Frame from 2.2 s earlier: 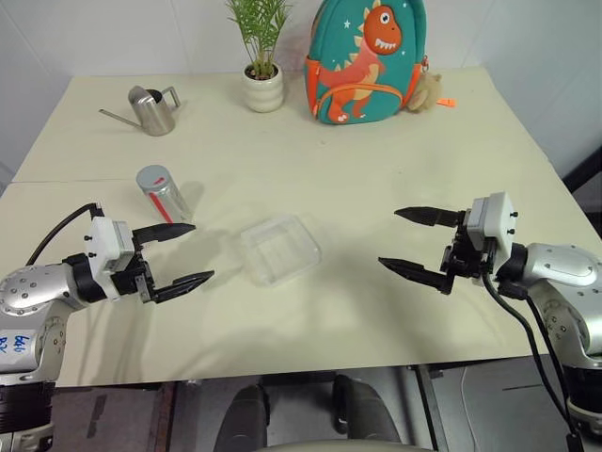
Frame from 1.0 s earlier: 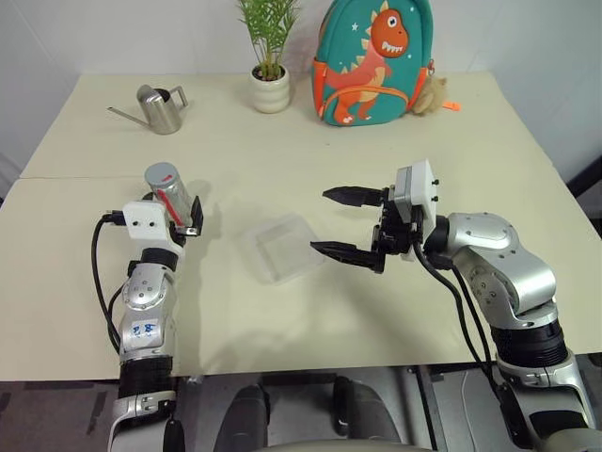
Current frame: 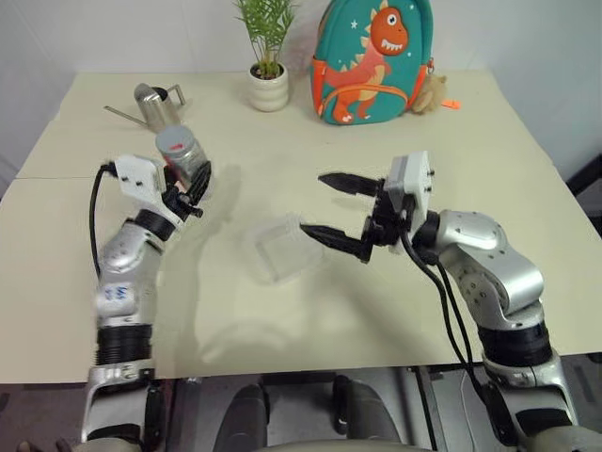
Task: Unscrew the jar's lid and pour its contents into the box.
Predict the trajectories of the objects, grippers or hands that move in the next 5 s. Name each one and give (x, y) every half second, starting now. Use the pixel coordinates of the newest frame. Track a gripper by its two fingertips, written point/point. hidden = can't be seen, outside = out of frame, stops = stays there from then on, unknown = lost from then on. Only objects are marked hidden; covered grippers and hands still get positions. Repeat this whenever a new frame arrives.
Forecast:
silver jar with red stripe: (187, 162) (236, 176) (264, 193) (274, 212) (274, 218) (264, 210) (261, 206) stops
gray lid with red arrow: (175, 140) (225, 145) (259, 160) (270, 180) (270, 185) (260, 179) (257, 176) stops
left gripper: (173, 158)/(209, 161) (228, 168)/(258, 180) (262, 184)/(287, 200) (277, 199)/(296, 229) (280, 203)/(296, 239) (269, 198)/(286, 228) (266, 195)/(283, 222) stops
right gripper: (318, 177)/(299, 226) (282, 141)/(258, 186) (252, 137)/(229, 171) (250, 158)/(249, 199) (249, 162)/(261, 213) (258, 144)/(261, 199) (254, 139)/(244, 192) (245, 144)/(231, 193) (280, 129)/(274, 178) (290, 129)/(282, 173) (246, 148)/(237, 193)

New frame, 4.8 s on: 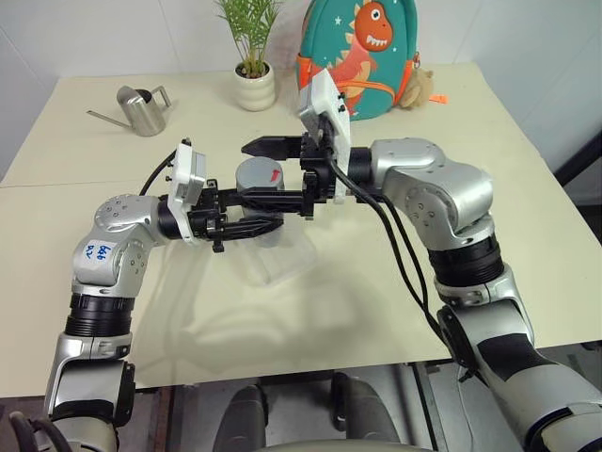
silver jar with red stripe: (262, 205) (262, 202) (262, 206) (262, 206) (262, 206) (262, 207) (242, 198) (241, 192) (241, 173) (255, 174) (260, 174)
gray lid with red arrow: (260, 175) (259, 170) (259, 176) (259, 176) (259, 176) (277, 84) (405, 221) (406, 234) (406, 235) hidden hidden
left gripper: (267, 194)/(284, 221) (266, 190)/(283, 217) (266, 195)/(283, 222) (266, 195)/(283, 222) (266, 195)/(284, 222) (267, 197)/(284, 224) (247, 188)/(264, 215) (247, 184)/(262, 208) (248, 163)/(257, 194) (265, 155)/(258, 189) (274, 167)/(267, 175)
right gripper: (241, 150)/(234, 195) (254, 145)/(242, 191) (326, 122)/(312, 163) (263, 135)/(254, 182) (250, 148)/(242, 186) (265, 63)/(257, 86) (406, 206)/(388, 223) (420, 203)/(392, 227) (346, 198)/(333, 244) (339, 212)/(326, 257) (338, 210)/(325, 254)

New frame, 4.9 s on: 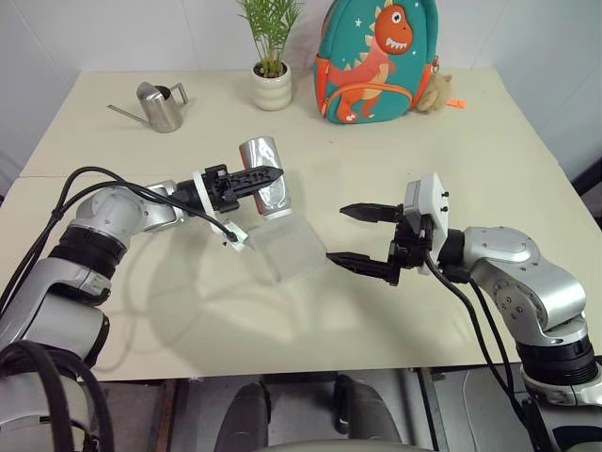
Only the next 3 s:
silver jar with red stripe: (266, 178) (236, 158) (205, 137) (144, 146) (105, 181) (75, 208) (71, 209)
left gripper: (283, 171)/(273, 179) (240, 149)/(246, 162) (196, 126)/(219, 144) (124, 151)/(163, 155) (87, 196)/(130, 197) (44, 239)/(95, 237) (139, 215)/(175, 246)
right gripper: (339, 210)/(325, 254) (337, 210)/(323, 254) (335, 211)/(322, 254) (333, 212)/(321, 254) (329, 211)/(317, 255) (326, 215)/(316, 258) (353, 208)/(345, 251)

